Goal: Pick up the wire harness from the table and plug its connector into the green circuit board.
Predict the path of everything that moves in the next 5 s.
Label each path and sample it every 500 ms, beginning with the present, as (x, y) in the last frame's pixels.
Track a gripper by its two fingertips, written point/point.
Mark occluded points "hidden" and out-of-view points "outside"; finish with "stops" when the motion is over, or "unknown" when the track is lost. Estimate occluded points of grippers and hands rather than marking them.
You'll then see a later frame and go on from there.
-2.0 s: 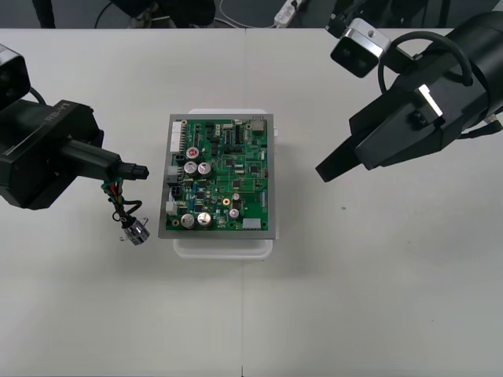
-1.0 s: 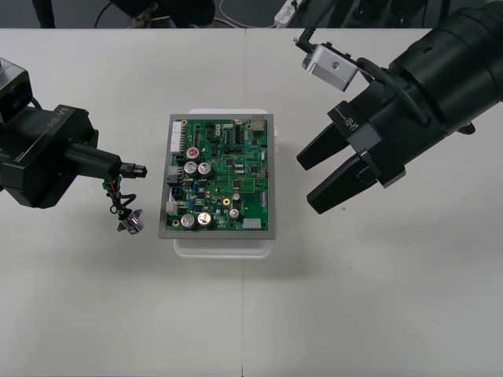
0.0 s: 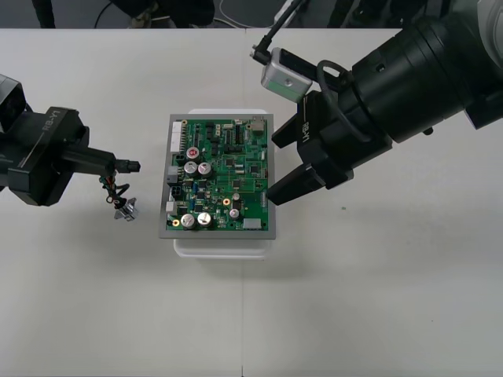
wire harness with black connector: (119, 188) (122, 197) (123, 201) (121, 198) (122, 197) (126, 197) (129, 192) (135, 191) (141, 193) stops
robot's left gripper: (108, 169)/(108, 168) (111, 181)/(111, 180) (114, 184)/(115, 184) (114, 184)/(114, 183) (113, 184)/(113, 183) (119, 184)/(119, 184) (120, 180)/(120, 180) (128, 175)/(128, 174) (135, 182)/(135, 181) stops
robot's right gripper: (272, 192)/(275, 143) (263, 180)/(272, 125) (250, 170)/(260, 112) (248, 164)/(257, 102) (246, 166)/(256, 104) (244, 171)/(253, 110) (242, 190)/(247, 130) (248, 191)/(250, 129) stops

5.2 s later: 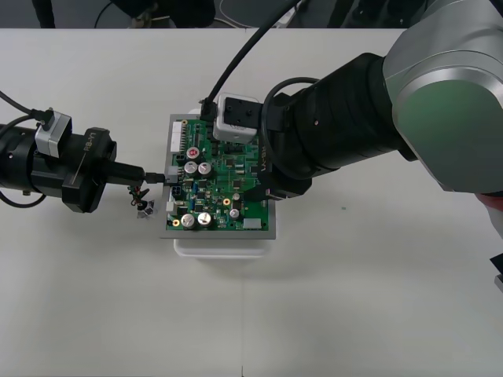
wire harness with black connector: (145, 194) (146, 194) (147, 194) (148, 194) (148, 194) (148, 194) (148, 194) (149, 194) (151, 194) (154, 194) (155, 193)
robot's left gripper: (138, 181)/(138, 181) (139, 181)/(139, 181) (141, 181)/(141, 181) (141, 183)/(142, 182) (142, 183)/(142, 182) (142, 183)/(142, 182) (142, 182)/(142, 182) (143, 183)/(143, 182) (145, 184)/(146, 183) (148, 184)/(148, 184) (150, 185)/(150, 184)

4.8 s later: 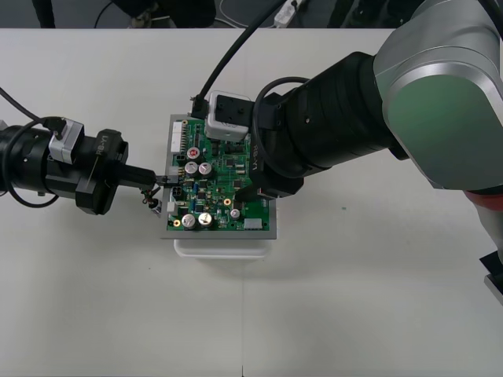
robot's left gripper: (149, 185)/(150, 184) (150, 185)/(151, 184) (151, 185)/(151, 184) (151, 185)/(151, 184) (146, 199)/(156, 167) (135, 210)/(153, 155) (120, 211)/(140, 156) (112, 213)/(135, 159) (110, 204)/(134, 152) (107, 188)/(128, 133) (113, 167)/(128, 113)
robot's right gripper: (241, 190)/(244, 129) (240, 190)/(243, 130) (240, 190)/(243, 130) (240, 190)/(243, 130) (240, 191)/(242, 131) (239, 192)/(242, 132) (240, 194)/(242, 133) (264, 185)/(266, 124) (290, 180)/(289, 119) (337, 179)/(327, 115) (365, 172)/(352, 111)

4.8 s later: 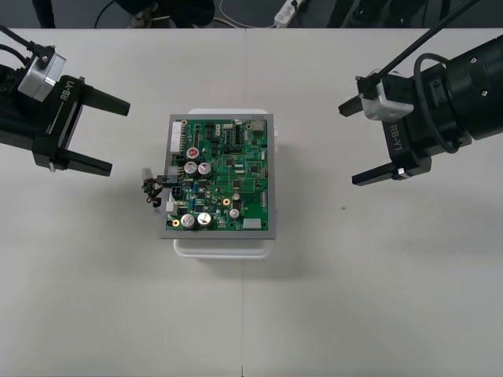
robot's left gripper: (108, 170)/(125, 117) (118, 158)/(130, 104) (123, 142)/(130, 86) (125, 134)/(128, 78) (132, 138)/(137, 77) (132, 164)/(139, 104) (129, 174)/(135, 116) (126, 178)/(131, 120) (125, 178)/(131, 120) (129, 178)/(134, 121) (131, 179)/(138, 121)
robot's right gripper: (354, 174)/(343, 113) (370, 169)/(358, 111) (374, 161)/(364, 103) (380, 158)/(370, 101) (394, 163)/(380, 106) (398, 159)/(389, 103) (396, 163)/(387, 107) (396, 172)/(388, 115) (398, 177)/(390, 118) (399, 180)/(391, 121) (399, 180)/(392, 122)

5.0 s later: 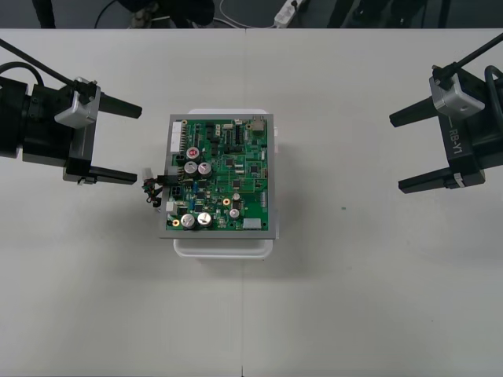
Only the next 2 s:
robot's right gripper: (399, 180)/(392, 122) (401, 195)/(394, 138) (397, 207)/(392, 148) (395, 216)/(390, 158) (395, 216)/(391, 157)

